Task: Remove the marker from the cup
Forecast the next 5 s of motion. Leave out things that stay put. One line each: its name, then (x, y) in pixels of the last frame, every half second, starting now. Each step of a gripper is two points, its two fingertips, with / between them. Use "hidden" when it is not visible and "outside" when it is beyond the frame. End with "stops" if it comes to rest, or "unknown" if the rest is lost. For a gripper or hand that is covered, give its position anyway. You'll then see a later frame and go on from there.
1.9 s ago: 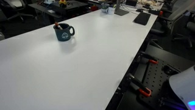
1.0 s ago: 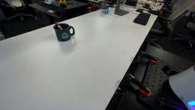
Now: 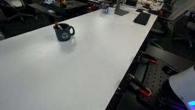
gripper: outside/(61, 1) outside outside/(56, 5) (66, 8)/(55, 14) (65, 9)/(54, 14) (65, 9)/(54, 14) (65, 12)/(54, 18) (62, 18)/(52, 24) (60, 21)/(52, 26) (56, 23)/(54, 24) (56, 24)/(56, 24)

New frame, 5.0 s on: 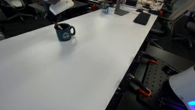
gripper: (56, 24)/(56, 24) (58, 22)/(54, 25) (60, 17)/(51, 22) (67, 14)/(59, 21) (67, 18)/(60, 25) (66, 21)/(60, 27) (63, 23)/(58, 28) (62, 22)/(57, 27) (63, 23)/(57, 28) (61, 18)/(54, 25) (59, 18)/(52, 24)

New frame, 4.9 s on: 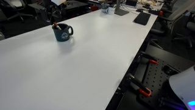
marker with orange-brown cap: (59, 28) (59, 28) (60, 28) (60, 28) (60, 29) (60, 29) (59, 29) (59, 28) (59, 28) (59, 28) (61, 22)
gripper: (59, 17)/(52, 24) (60, 20)/(54, 25) (60, 21)/(56, 26) (61, 24)/(57, 28) (60, 26)/(59, 28) (60, 27)/(59, 27) (62, 25)/(57, 29) (61, 25)/(56, 29) (58, 28)/(57, 30) (58, 28)/(57, 30) (59, 23)/(58, 25)

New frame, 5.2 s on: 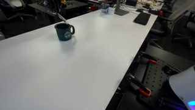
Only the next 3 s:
marker with orange-brown cap: (62, 18) (70, 4) (81, 17) (81, 24) (81, 29) (81, 31) (81, 31)
gripper: (59, 16)/(57, 17) (68, 1)/(66, 2) (80, 16)/(78, 17) (80, 23)/(78, 24) (81, 27)/(79, 29) (82, 24)/(76, 29) (83, 24)/(76, 30)

